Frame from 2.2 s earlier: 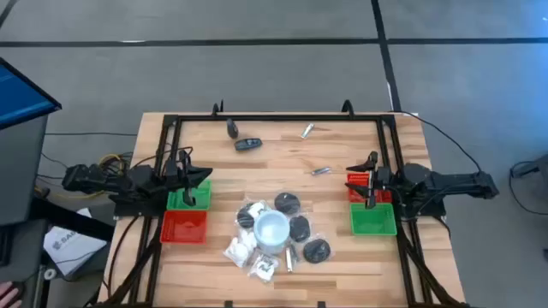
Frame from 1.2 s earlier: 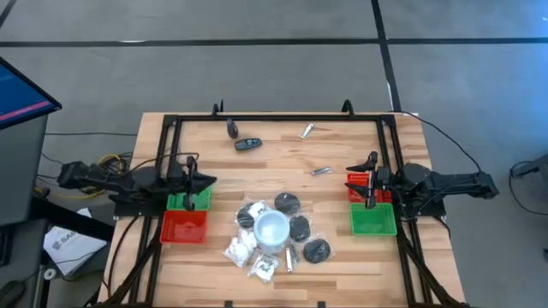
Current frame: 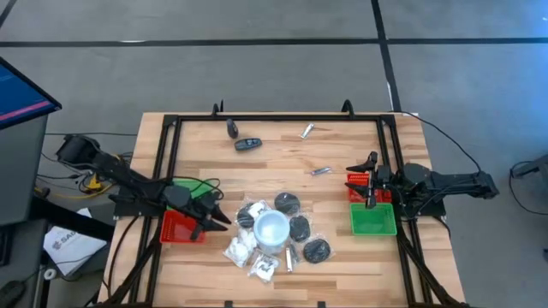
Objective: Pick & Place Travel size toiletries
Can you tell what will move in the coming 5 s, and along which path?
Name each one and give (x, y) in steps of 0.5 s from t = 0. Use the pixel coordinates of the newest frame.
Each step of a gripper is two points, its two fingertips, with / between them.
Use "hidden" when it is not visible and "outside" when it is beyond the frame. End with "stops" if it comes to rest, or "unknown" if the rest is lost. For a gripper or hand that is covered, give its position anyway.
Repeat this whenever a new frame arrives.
robot's left gripper: (231, 225)/(229, 231) (238, 231)/(235, 238) (237, 232)/(233, 241) (235, 231)/(232, 241) (233, 234)/(231, 243) (234, 234)/(232, 243) (235, 234)/(232, 243) (235, 234)/(232, 243) (236, 237)/(234, 245) (237, 246)/(235, 252) (236, 249)/(236, 249)

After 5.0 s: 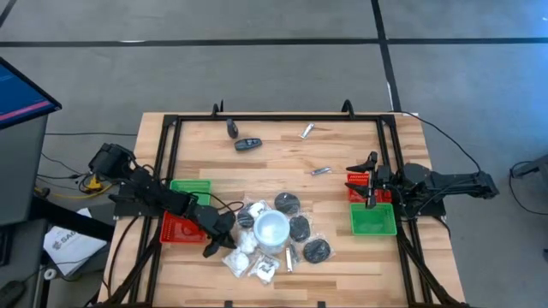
white item in clear plastic packet: (236, 262) (240, 257) (243, 242) (244, 222) (257, 193) (280, 175) (296, 168) (301, 166) (301, 166) (298, 168) (305, 168)
robot's left gripper: (236, 249)/(236, 249) (236, 248)/(236, 248) (236, 236)/(236, 236) (234, 212)/(234, 212) (248, 182)/(248, 182) (274, 170)/(274, 170) (289, 164)/(289, 164) (292, 162)/(292, 162) stops
robot's right gripper: (344, 183)/(345, 169) (344, 183)/(345, 169) (344, 182)/(345, 169) (345, 177)/(346, 165) (346, 176)/(347, 163) (345, 174)/(346, 162) (339, 175)/(340, 162) (322, 175)/(324, 161) (306, 177)/(308, 162) (304, 173)/(305, 169) (305, 172)/(305, 171)

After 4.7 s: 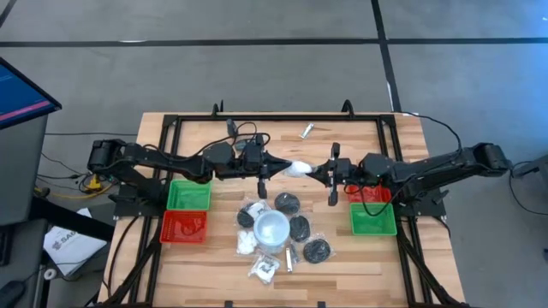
white item in clear plastic packet: (297, 169) (310, 167) (323, 165) (341, 169) (362, 176) (377, 182) (382, 186) stops
robot's right gripper: (304, 172)/(304, 171) (308, 171)/(308, 171) (326, 167)/(326, 167) (351, 166)/(351, 166) (372, 178)/(372, 178) (383, 184)/(383, 184) (384, 186)/(384, 186) (389, 187)/(389, 187) (389, 188)/(390, 187) (387, 189)/(390, 187) (384, 190)/(390, 187)

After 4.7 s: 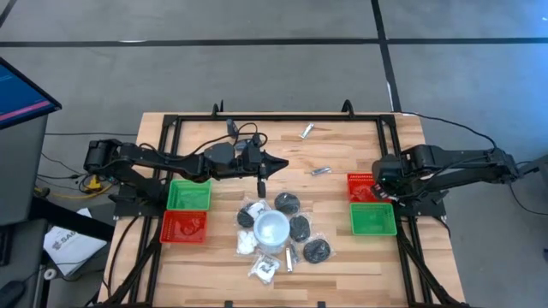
robot's right gripper: (386, 189)/(390, 187) (383, 190)/(390, 186) (368, 193)/(373, 188) (345, 193)/(348, 187) (330, 183)/(332, 177) (322, 178)/(323, 172) (319, 176)/(319, 170) (316, 175)/(316, 167) (318, 177)/(318, 170) (317, 175)/(317, 173) (313, 168)/(313, 166)

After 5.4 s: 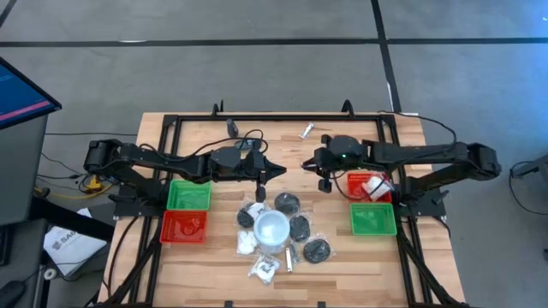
small silver toothpaste tube: (303, 165) (298, 163) (294, 160) (294, 161) (282, 162) (279, 162) (273, 163) (267, 164) (256, 164) hidden hidden
robot's left gripper: (287, 169)/(287, 171) (286, 164)/(287, 171) (287, 160)/(289, 171) (289, 160)/(290, 172) (292, 161)/(293, 173) (292, 163)/(293, 170) (292, 166)/(292, 168) (287, 167)/(287, 169) (260, 167)/(260, 169) (232, 176)/(233, 177) (211, 184)/(212, 186)
robot's right gripper: (302, 167)/(303, 165) (296, 165)/(297, 163) (292, 162)/(292, 159) (291, 163)/(291, 160) (279, 164)/(279, 161) (276, 165)/(276, 161) (276, 165)/(276, 161) (276, 168)/(276, 158) stops

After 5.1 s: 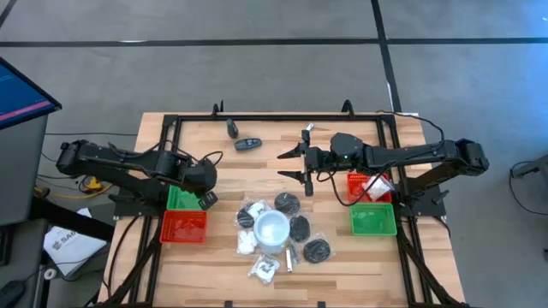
robot's left gripper: (208, 187)/(209, 189) (194, 197)/(195, 198) (189, 199)/(190, 200) (188, 197)/(191, 201) (191, 197)/(194, 201) (196, 196)/(199, 200) (204, 186)/(207, 189) (208, 182)/(211, 185) stops
robot's right gripper: (277, 172)/(276, 159) (277, 172)/(276, 159) (277, 171)/(276, 159) (277, 171)/(276, 159) (278, 162)/(279, 151) (290, 137)/(294, 130) (297, 131)/(302, 127) (300, 130)/(307, 127) (306, 127)/(314, 126) (304, 131)/(311, 130) (304, 131)/(311, 132)

